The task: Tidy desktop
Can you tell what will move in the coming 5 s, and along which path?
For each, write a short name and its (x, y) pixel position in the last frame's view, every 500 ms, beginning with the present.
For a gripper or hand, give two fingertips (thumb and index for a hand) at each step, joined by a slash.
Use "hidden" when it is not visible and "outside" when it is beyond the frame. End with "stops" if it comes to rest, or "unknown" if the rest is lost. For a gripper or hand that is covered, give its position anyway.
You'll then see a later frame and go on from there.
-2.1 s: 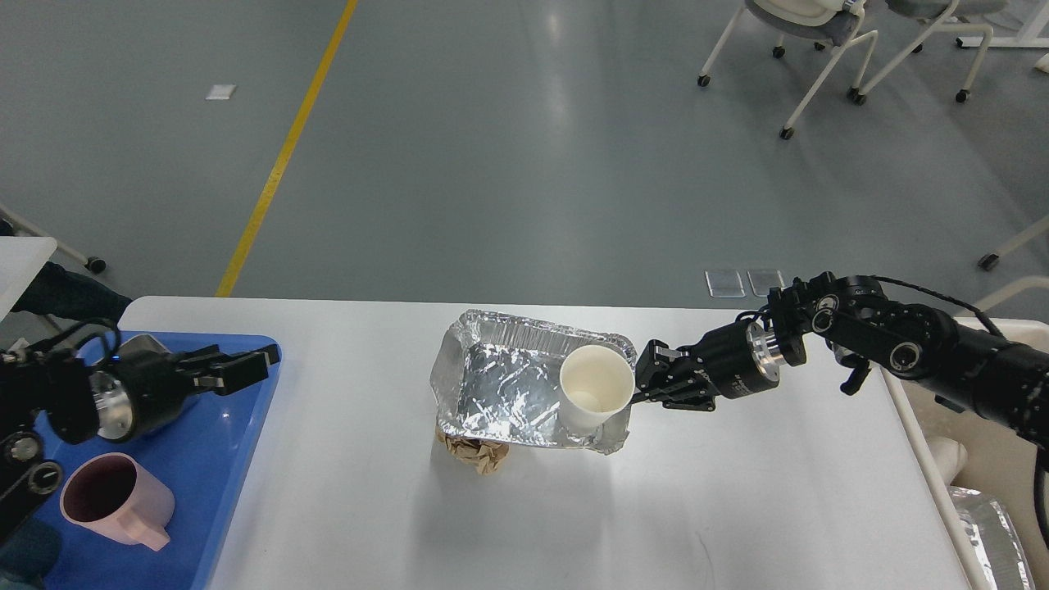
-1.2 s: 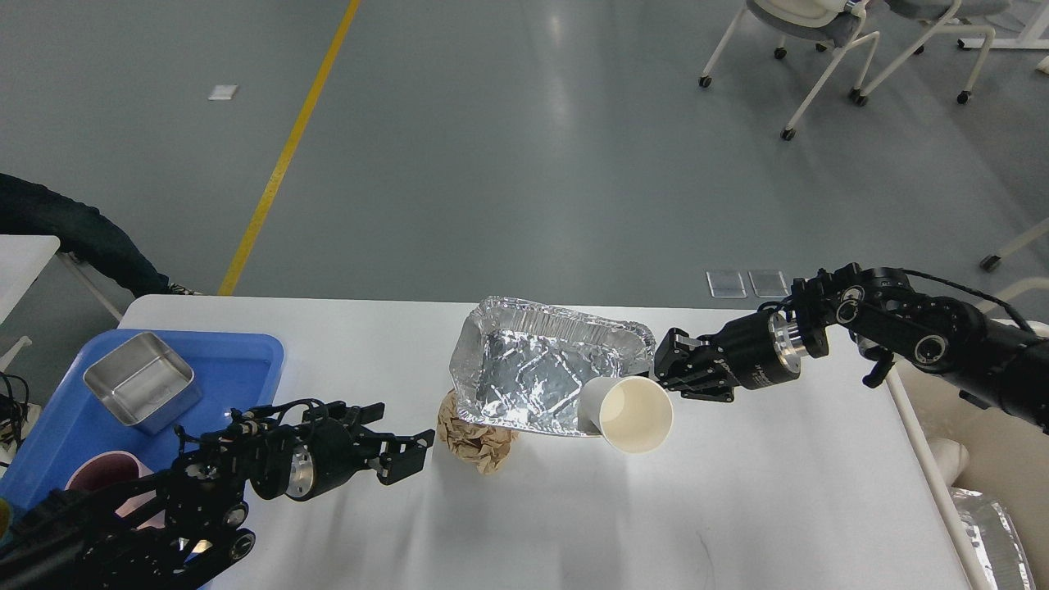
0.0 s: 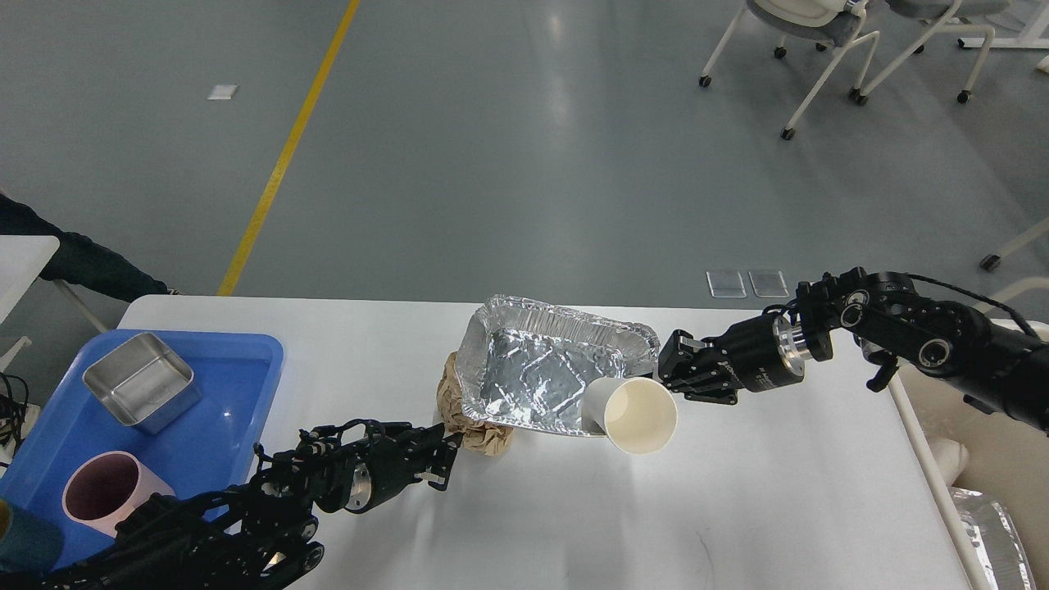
aluminum foil tray: (556, 367) (558, 368) (560, 370) (564, 371) (568, 371) (577, 366) (586, 359) (590, 356) stops
white paper cup: (631, 413) (632, 414) (634, 415) (637, 417) (642, 417) (648, 412) (654, 406) stops
crumpled brown paper: (475, 408) (477, 395) (478, 391) (479, 387) (479, 387) (480, 384) (482, 383) (486, 383) (484, 383) (408, 348) (373, 220)
robot's left gripper: (455, 430)/(451, 428) (449, 422)/(449, 422) (417, 431)/(369, 397) (176, 352)/(109, 343) (221, 338)/(158, 330) (418, 345)/(368, 316) (474, 378)/(428, 347) (492, 367)/(456, 351) (483, 373)/(483, 373) (387, 354)/(387, 354) (324, 196)/(324, 196)
robot's right gripper: (632, 387)/(632, 387) (635, 387)/(635, 387) (638, 390)/(638, 390) (636, 394)/(636, 394) (641, 393)/(641, 393) (656, 385)/(656, 385) (660, 381)/(660, 381) stops

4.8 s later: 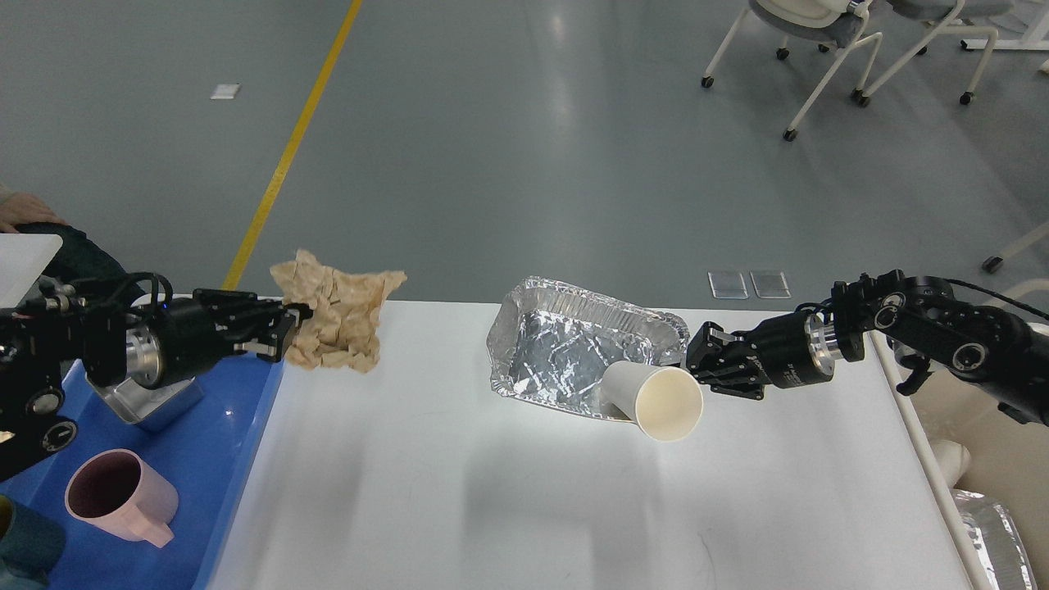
aluminum foil tray: (587, 351) (590, 351) (587, 359) (587, 366) (590, 369) (619, 363) (835, 302) (998, 327) (997, 466) (988, 513) (988, 523)
white paper cup: (652, 398) (656, 400) (654, 404) (653, 407) (657, 412) (683, 409) (875, 357) (1012, 373) hidden hidden hidden
crumpled brown paper: (336, 313) (419, 106) (537, 252) (549, 324) (570, 369) (602, 362) (820, 295) (989, 315) hidden hidden hidden
human hand: (33, 203)/(66, 223) outside (33, 205)/(64, 225) (33, 205)/(64, 225) (33, 205)/(64, 225) (33, 205)/(64, 225) (33, 205)/(64, 225) (19, 181)/(23, 198) outside outside outside
robot's left gripper: (309, 324)/(309, 324) (379, 88)/(379, 88) (525, 236)/(523, 235) (526, 313)/(506, 299) (571, 329)/(521, 298) (408, 122)/(371, 155) (198, 185)/(244, 246) (223, 217)/(281, 266) (214, 235)/(270, 283) (193, 236)/(250, 285) (165, 250)/(224, 298)
robot's right gripper: (660, 375)/(660, 375) (662, 375)/(662, 375) (659, 380)/(659, 380) (661, 385)/(661, 385) (662, 387)/(662, 387) (681, 389)/(681, 389) (858, 347)/(858, 347) outside outside outside (921, 209)/(870, 258)

